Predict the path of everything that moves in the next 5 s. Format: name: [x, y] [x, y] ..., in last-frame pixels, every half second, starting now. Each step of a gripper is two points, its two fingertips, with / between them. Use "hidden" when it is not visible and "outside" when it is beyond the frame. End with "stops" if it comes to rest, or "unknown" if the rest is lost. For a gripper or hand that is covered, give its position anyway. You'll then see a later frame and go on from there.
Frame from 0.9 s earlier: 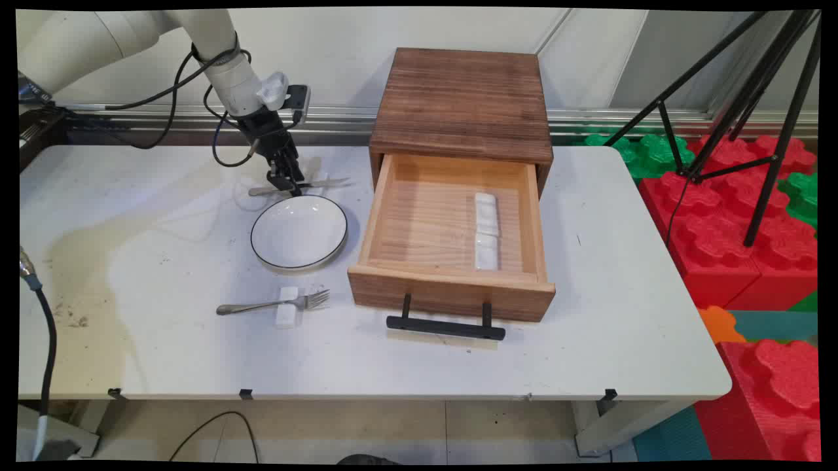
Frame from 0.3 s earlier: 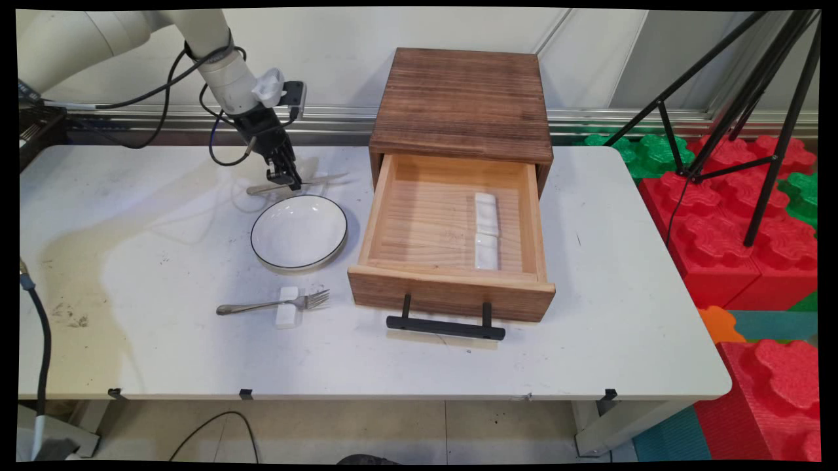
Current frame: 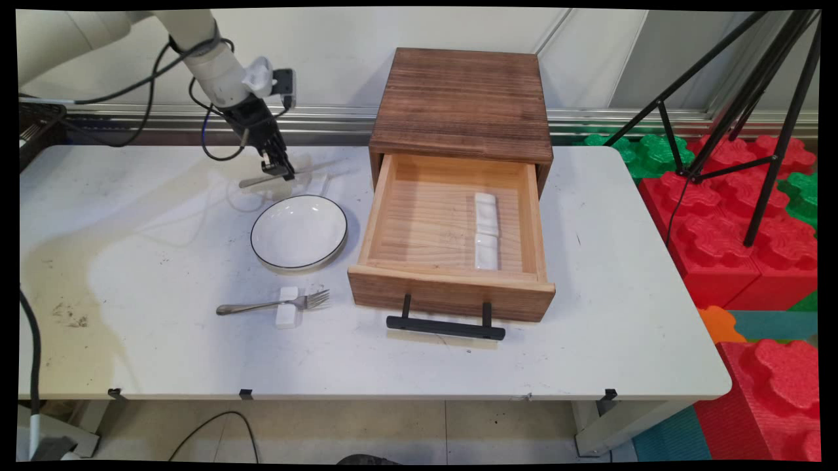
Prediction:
silver table knife: [288, 175] [277, 143] [275, 110] [306, 108] [337, 106] [377, 120] [420, 144] [450, 165] [465, 183] [465, 200] [462, 211]
black robot gripper: [288, 181]/[291, 175] [277, 150]/[281, 144] [275, 118]/[279, 113] [305, 117]/[309, 111] [335, 116]/[339, 109] [374, 131]/[377, 125] [418, 155]/[419, 149] [449, 176]/[449, 169] [464, 193]/[464, 186] [463, 208]/[463, 201] [460, 220]/[460, 213]

